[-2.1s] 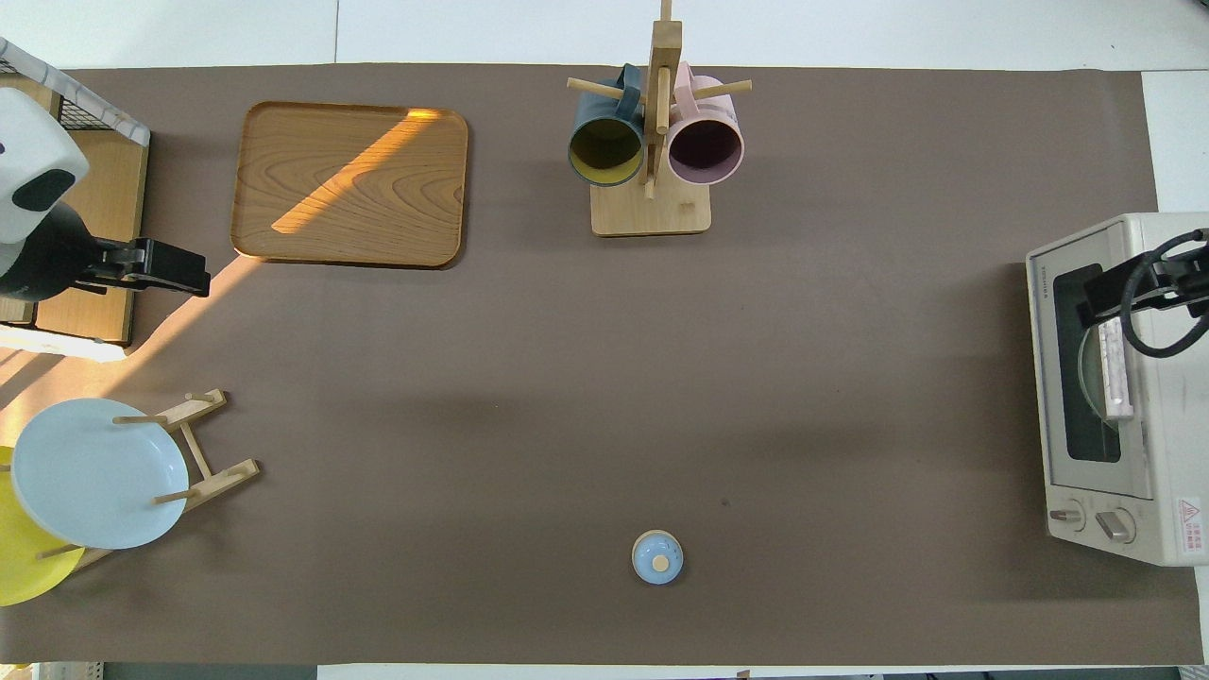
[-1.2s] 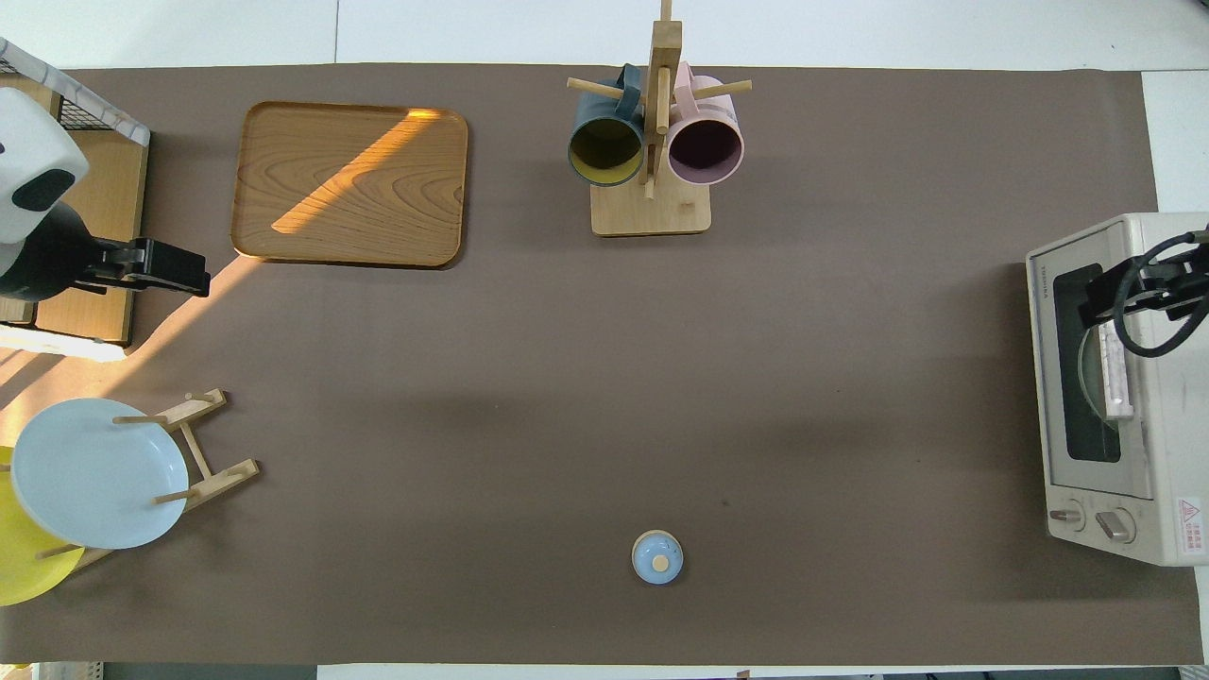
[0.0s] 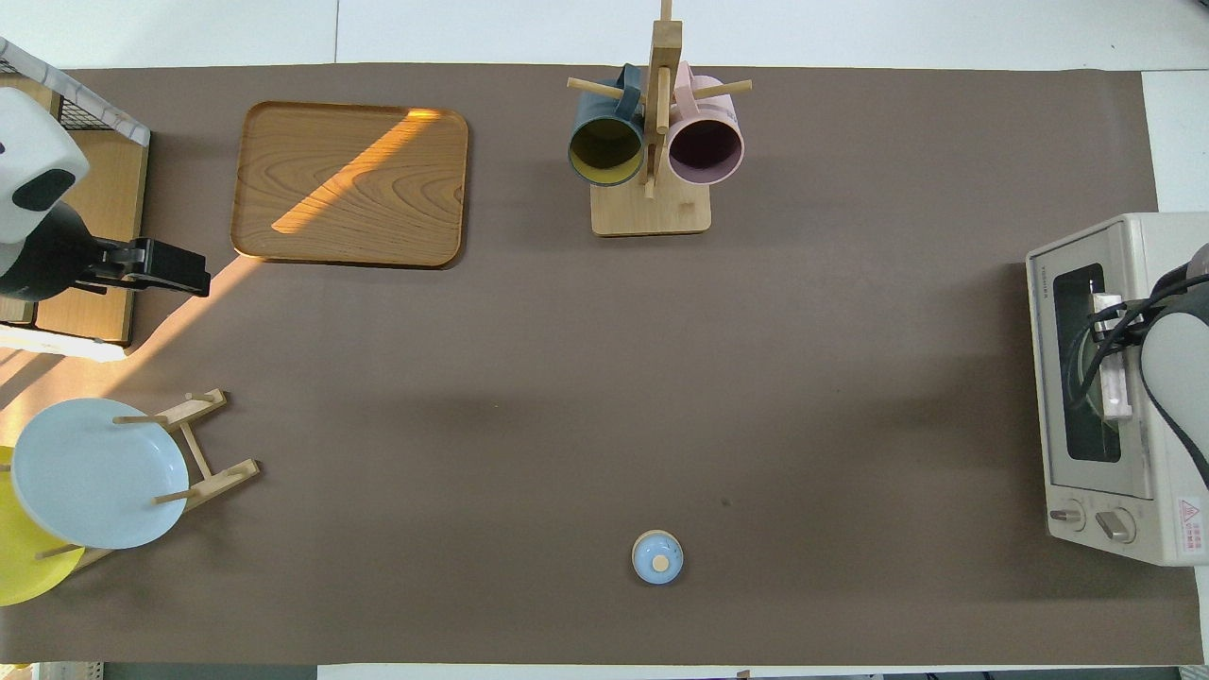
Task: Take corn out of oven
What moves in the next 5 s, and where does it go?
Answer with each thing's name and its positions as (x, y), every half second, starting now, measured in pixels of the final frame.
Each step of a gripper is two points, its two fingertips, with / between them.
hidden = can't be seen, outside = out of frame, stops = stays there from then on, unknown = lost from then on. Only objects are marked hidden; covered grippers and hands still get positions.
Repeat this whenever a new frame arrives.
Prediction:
toaster oven door with glass window: (1090, 359) (1083, 359) (1025, 364) (989, 368) stops
pale green plate: hidden hidden hidden hidden hidden hidden hidden hidden (1060, 344) hidden (688, 366)
yellow corn cob: hidden hidden hidden hidden hidden hidden hidden hidden (1050, 346) hidden (697, 365)
robot's right gripper: (1112, 341)/(1111, 341) (1096, 341)/(1096, 341) (980, 347)/(980, 347) (920, 353)/(919, 353) (904, 356)/(904, 356) (941, 335)/(901, 336) (1024, 362)/(979, 361) (1008, 374)/(992, 375) (916, 351)/(914, 351) (712, 358)/(710, 358) (633, 359)/(618, 357)

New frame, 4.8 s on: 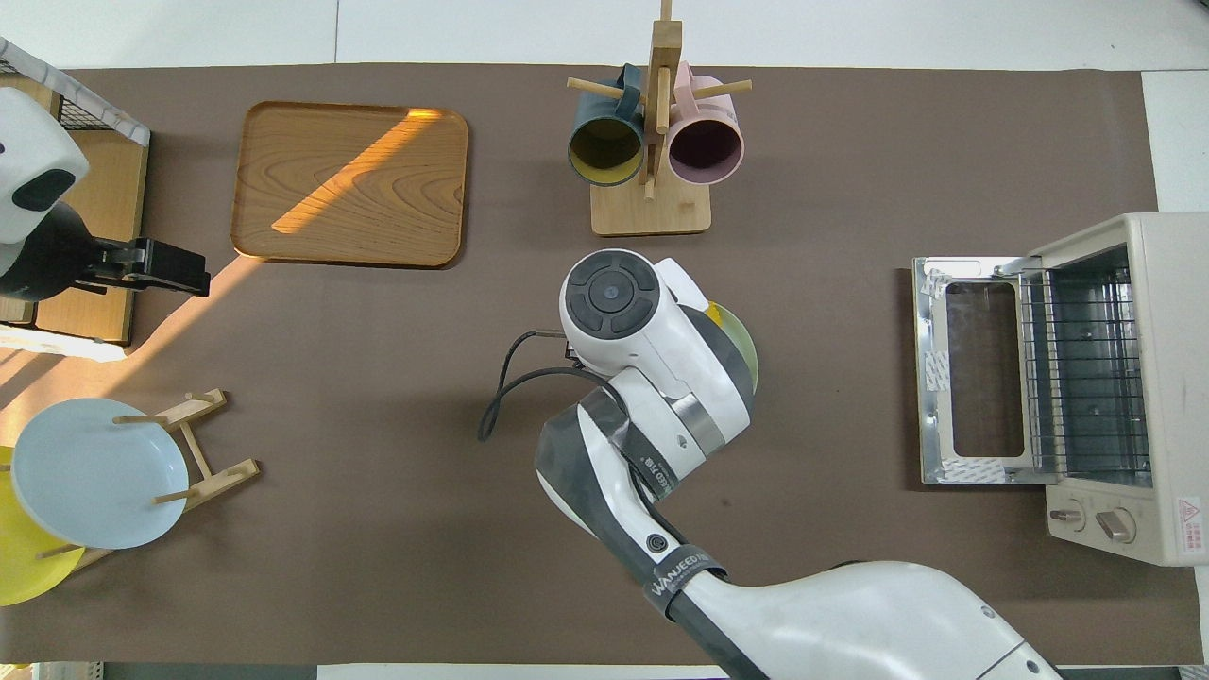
toaster oven door with glass window: (980, 370) (980, 370) (980, 370) (981, 370) (995, 369) (1084, 359) stops
yellow corn cob: (697, 365) hidden (689, 370) (689, 370) (689, 370) (689, 370) (689, 370) (689, 370) (653, 346) (476, 262) (354, 178)
robot's left gripper: (198, 281)/(101, 280) (200, 281)/(102, 280) (380, 315)/(285, 312) (601, 381)/(516, 380) (681, 387)/(601, 389) (744, 405)/(672, 404) (726, 381)/(657, 379) (715, 367)/(663, 365) (673, 332)/(631, 335) (502, 245)/(456, 250) (360, 165)/(319, 168)
robot's right gripper: (628, 366)/(625, 365) (669, 342)/(640, 340) (794, 338)/(794, 338) (890, 359)/(889, 359) (926, 356)/(926, 356) (1099, 344)/(1098, 345) (1111, 332)/(1070, 336) (1188, 311)/(1085, 322) (1176, 314)/(1074, 326) (1150, 315)/(1049, 330) (1158, 316)/(1056, 330)

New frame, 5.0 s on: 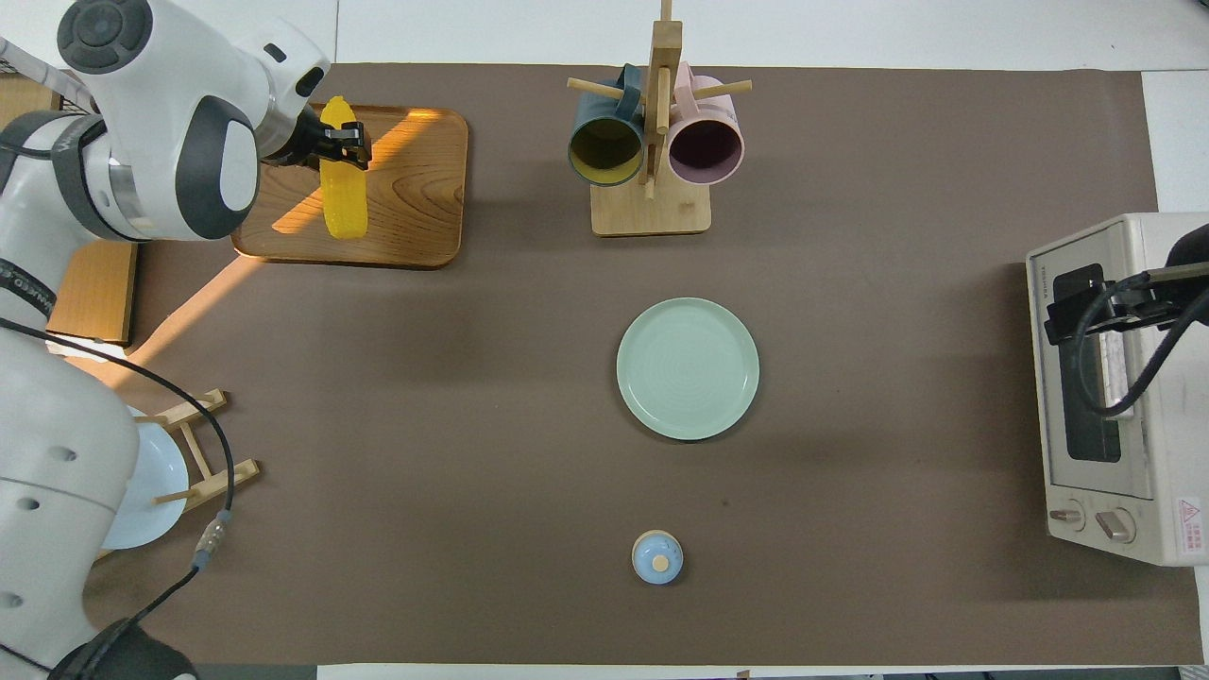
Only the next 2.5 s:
robot's left gripper: (359, 158)/(319, 161) (362, 141)/(326, 143) (355, 133)/(288, 135) (233, 161)/(146, 166) (167, 307)/(66, 314) (221, 338)/(125, 340)

